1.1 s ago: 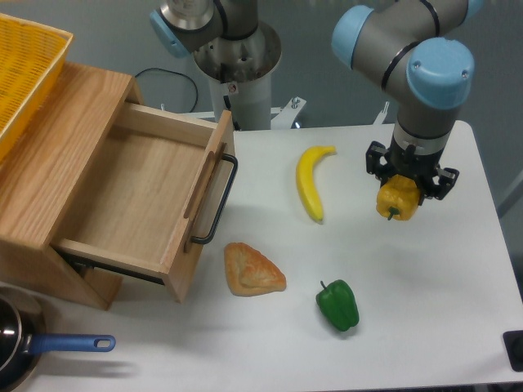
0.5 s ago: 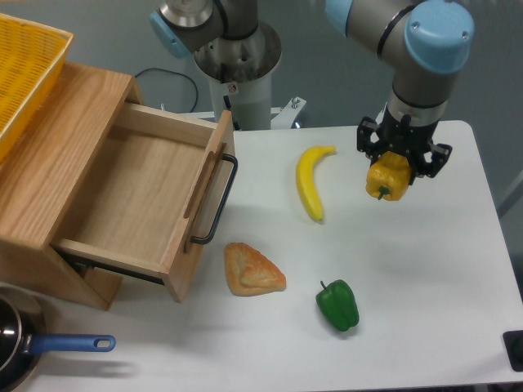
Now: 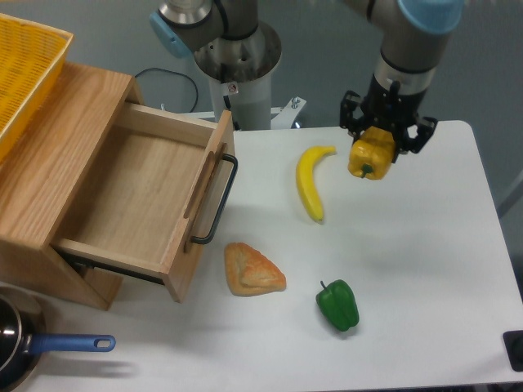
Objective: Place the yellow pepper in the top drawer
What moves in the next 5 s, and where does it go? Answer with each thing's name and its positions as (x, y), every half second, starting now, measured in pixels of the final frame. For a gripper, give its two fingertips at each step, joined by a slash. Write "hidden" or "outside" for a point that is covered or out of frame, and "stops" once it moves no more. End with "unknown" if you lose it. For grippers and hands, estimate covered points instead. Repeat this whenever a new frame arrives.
yellow bell pepper: (372, 153) (327, 138) (264, 133) (200, 135) (159, 142) (144, 156) (143, 178) (144, 182) (142, 186) stops
gripper: (380, 156)/(367, 152) (335, 143)/(322, 139) (268, 135)/(254, 131) (201, 140)/(186, 137) (164, 146)/(150, 142) (154, 161)/(140, 158) (154, 181)/(140, 177) (153, 184)/(139, 181) (153, 187)/(139, 184) (157, 188)/(134, 183) (158, 190)/(129, 182)

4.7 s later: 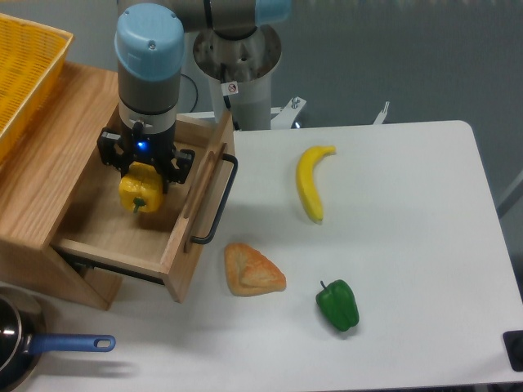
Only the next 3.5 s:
gripper: (160, 189)/(131, 182) (159, 190)/(129, 182) (164, 190)/(124, 180) (167, 189)/(121, 177) (178, 192)/(126, 179) (209, 167)/(152, 157) (249, 156)/(193, 148) (337, 155)/(291, 136)

